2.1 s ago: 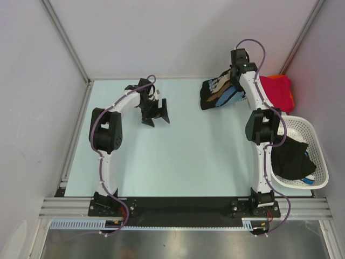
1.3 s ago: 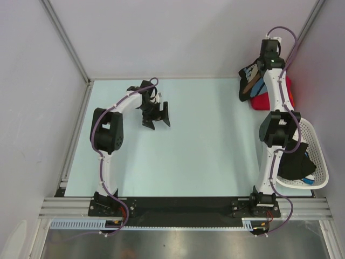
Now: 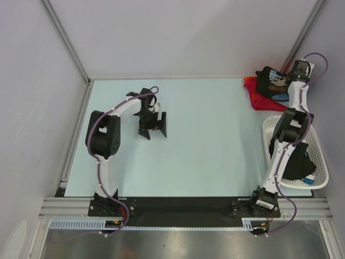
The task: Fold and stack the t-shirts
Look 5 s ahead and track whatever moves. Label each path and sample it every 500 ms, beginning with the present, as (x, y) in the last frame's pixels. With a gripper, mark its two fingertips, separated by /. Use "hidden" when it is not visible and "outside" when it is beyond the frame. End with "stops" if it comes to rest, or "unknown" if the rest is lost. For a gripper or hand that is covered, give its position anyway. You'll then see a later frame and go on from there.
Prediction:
black printed t-shirt: (277, 85) (276, 86) (278, 88) (278, 88) (278, 88) (278, 88) (278, 88) (279, 89) (285, 87) (282, 89) (279, 92)
robot's left gripper: (151, 139)/(166, 136) (168, 119)/(183, 117) (213, 100)/(213, 100) (212, 111)/(212, 111) (200, 101)/(200, 101) (196, 108)/(200, 105) (188, 104)/(193, 100) (186, 105)/(190, 102) (186, 105)/(190, 102) (185, 107)/(190, 104) (183, 108)/(191, 102)
robot's right gripper: (296, 94)/(297, 94) (286, 80)/(300, 86) (290, 67)/(291, 67) (258, 99)/(258, 99) (251, 96)/(255, 97) (244, 85)/(259, 82) (257, 93)/(270, 89) (276, 89)/(276, 89) (295, 90)/(295, 90) (291, 92)/(291, 92) (242, 102)/(253, 101)

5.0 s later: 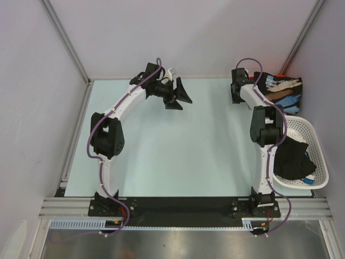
black printed t-shirt: (279, 92) (277, 91) (277, 91) (277, 91) (275, 90) (271, 85) stops
red folded t-shirt: (271, 94) (271, 94) (271, 94) (271, 94) (269, 93) (264, 90) stops
robot's left gripper: (183, 108)/(192, 102) (198, 86)/(198, 86) (206, 104)/(206, 104) (200, 111)/(200, 111) (192, 116)/(192, 116) (186, 120)/(186, 120) (187, 120)/(187, 120) (184, 125)/(184, 125) stops
robot's right gripper: (241, 102)/(253, 101) (320, 68)/(321, 68) (273, 121)/(273, 121) (278, 82)/(278, 82) (266, 89)/(266, 89) (261, 85)/(261, 85) (264, 66)/(264, 66) (277, 80)/(277, 80) (289, 80)/(289, 80) (286, 83)/(286, 83) (259, 66)/(259, 66)

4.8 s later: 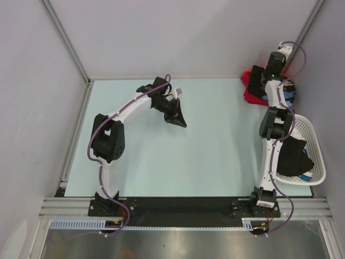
robot's right gripper: (275, 68)/(275, 68) (248, 79)/(248, 79) (248, 84)/(248, 84) (262, 61)/(262, 61) (251, 86)/(251, 86) (254, 74)/(254, 74) (261, 76)/(261, 76) (259, 76)/(259, 76) (261, 65)/(261, 65) (249, 90)/(249, 90) (244, 101)/(244, 101)

